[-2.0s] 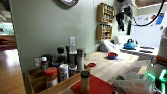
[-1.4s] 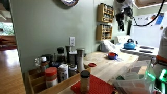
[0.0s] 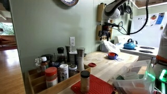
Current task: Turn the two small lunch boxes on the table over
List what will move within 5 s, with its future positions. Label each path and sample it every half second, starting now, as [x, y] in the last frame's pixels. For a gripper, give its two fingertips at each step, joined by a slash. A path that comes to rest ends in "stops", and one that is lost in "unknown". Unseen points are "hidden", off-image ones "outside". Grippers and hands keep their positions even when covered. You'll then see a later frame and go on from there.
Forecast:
small clear plastic lunch box: [99, 58] [99, 58] [99, 58] [99, 58] [99, 58] [99, 58] [99, 56] [99, 50] [99, 51] [99, 52] [100, 54]
gripper: [107, 41]/[101, 41] [108, 45]/[101, 45] [105, 51]/[98, 50] [104, 53]/[96, 53] [104, 56]/[97, 55] [104, 57]/[97, 57] [103, 56]/[96, 56] [102, 50]/[96, 50] [102, 51]/[97, 52] [102, 52]/[97, 53] [103, 54]/[97, 55]

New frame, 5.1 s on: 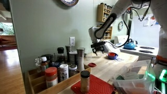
small clear plastic lunch box: [100, 54] [103, 56] [105, 56] [106, 56] [105, 56] [105, 56] [104, 56] [103, 55] [102, 54] [100, 53] [98, 54]
gripper: [103, 54]/[97, 55] [103, 52]/[96, 54] [104, 52]/[97, 54] [105, 53]/[99, 54] [106, 54]/[100, 56] [107, 56]/[101, 58] [107, 57]/[102, 58] [106, 56]/[101, 58] [105, 53]/[101, 55] [103, 53]/[99, 55] [100, 53]/[97, 55]

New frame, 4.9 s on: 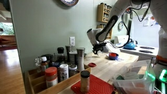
small clear plastic lunch box: [99, 54] [95, 54] [92, 53] [90, 52] [87, 49] [86, 50] [88, 52] [89, 53] stops
gripper: [102, 53]/[98, 55] [96, 53]/[92, 54] [93, 52]/[90, 53] [92, 52]/[89, 53] [88, 47]/[86, 48] [87, 48]/[84, 49] [89, 51]/[87, 52] [89, 52]/[87, 53] [92, 52]/[89, 53] [96, 49]/[92, 51] [99, 51]/[96, 53]

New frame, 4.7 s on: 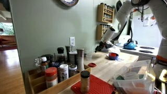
gripper: [99, 51]/[96, 52] [98, 51]/[95, 52] [101, 57]/[97, 58] [99, 58]/[95, 58] [98, 55]/[94, 54] [95, 53]/[91, 52] [95, 53]/[90, 52] [93, 53]/[89, 54] [95, 53]/[91, 54] [97, 53]/[93, 54] [98, 52]/[95, 54]

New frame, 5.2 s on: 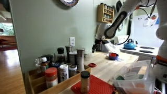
gripper: [96, 51]/[93, 53] [94, 51]/[91, 52] [93, 52]/[91, 53] [93, 53]/[91, 54] [94, 54]/[92, 55] [97, 55]/[94, 57] [99, 55]/[97, 57] [95, 51]/[93, 53] [92, 50]/[91, 51] [91, 51]/[93, 54] [90, 53]/[93, 56]

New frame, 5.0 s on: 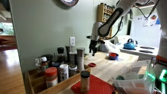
small clear plastic lunch box: [91, 56] [91, 56] [91, 56] [91, 55] [91, 53] [91, 53] [89, 54] [87, 55] [87, 57] [87, 57] [87, 58]
small clear plastic lunch box: [91, 57] [91, 57] [91, 57] [90, 57] [90, 54] [90, 54] [88, 55] [87, 56] [87, 57] stops
gripper: [90, 53]/[93, 56] [89, 55]/[92, 58] [89, 57]/[92, 59] [89, 56]/[91, 58] [90, 55]/[91, 55] [89, 55]/[91, 55] [87, 56]/[89, 56] [84, 55]/[86, 56] [83, 54]/[84, 55] stops

